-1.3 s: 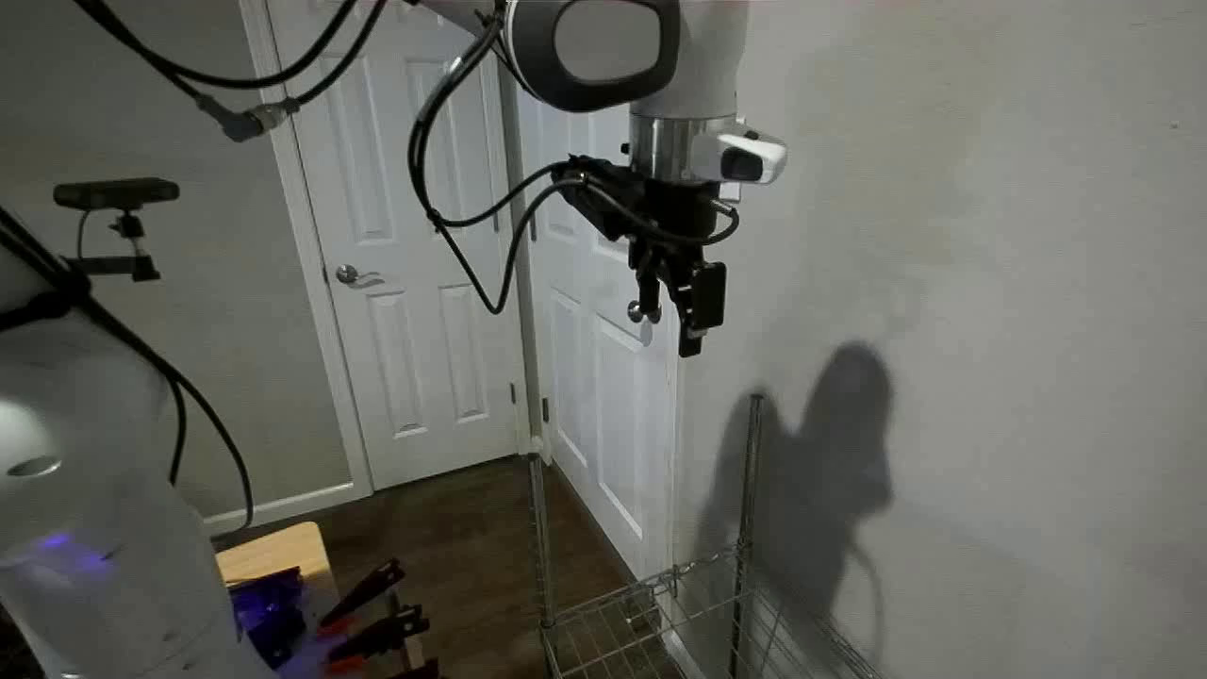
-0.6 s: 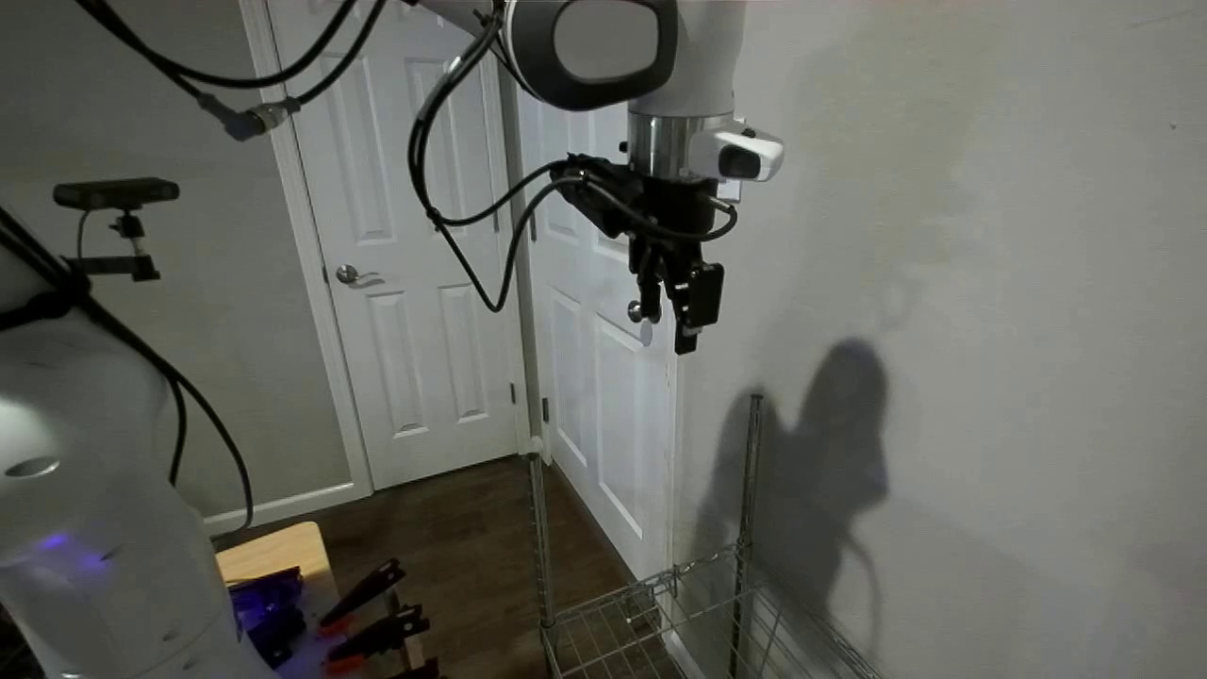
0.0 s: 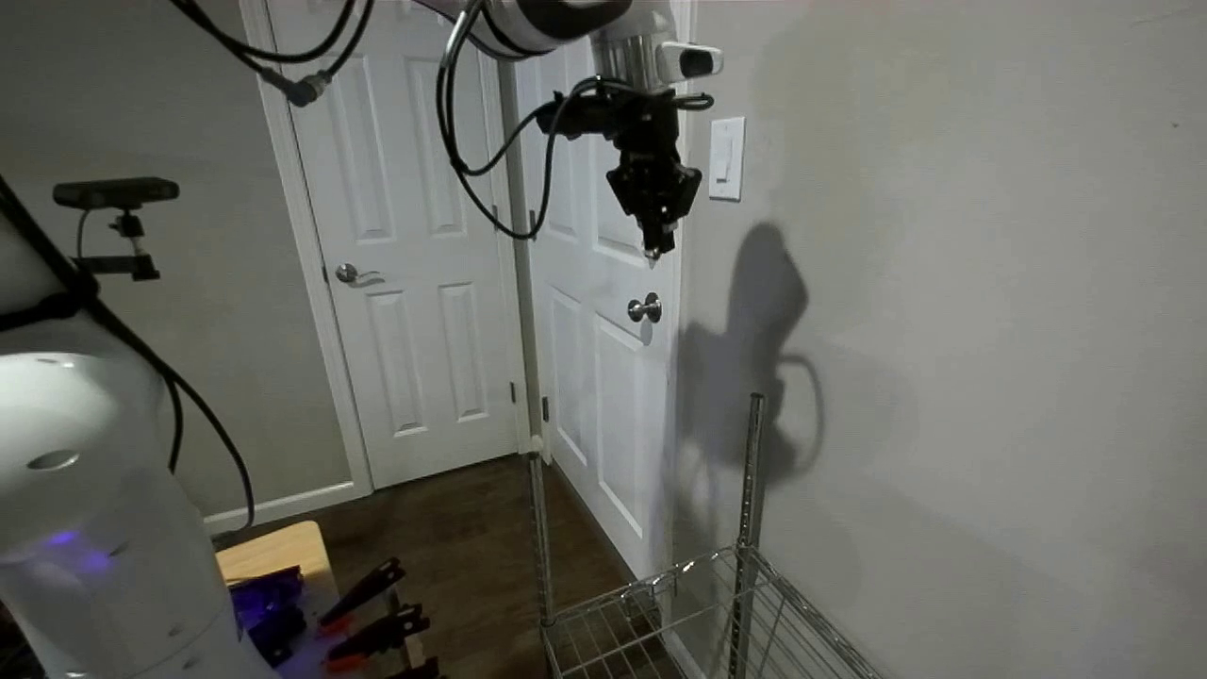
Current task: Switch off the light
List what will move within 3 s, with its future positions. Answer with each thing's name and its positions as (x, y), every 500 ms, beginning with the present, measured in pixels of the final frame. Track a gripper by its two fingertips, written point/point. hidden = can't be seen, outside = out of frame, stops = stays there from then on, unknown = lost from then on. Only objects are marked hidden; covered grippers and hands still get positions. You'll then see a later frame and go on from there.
black robot gripper: (666, 249)/(653, 251) (682, 219)/(677, 219) (684, 196)/(680, 196) (683, 189)/(680, 189) (692, 185)/(688, 185) (706, 179)/(703, 179) (720, 174)/(717, 174)

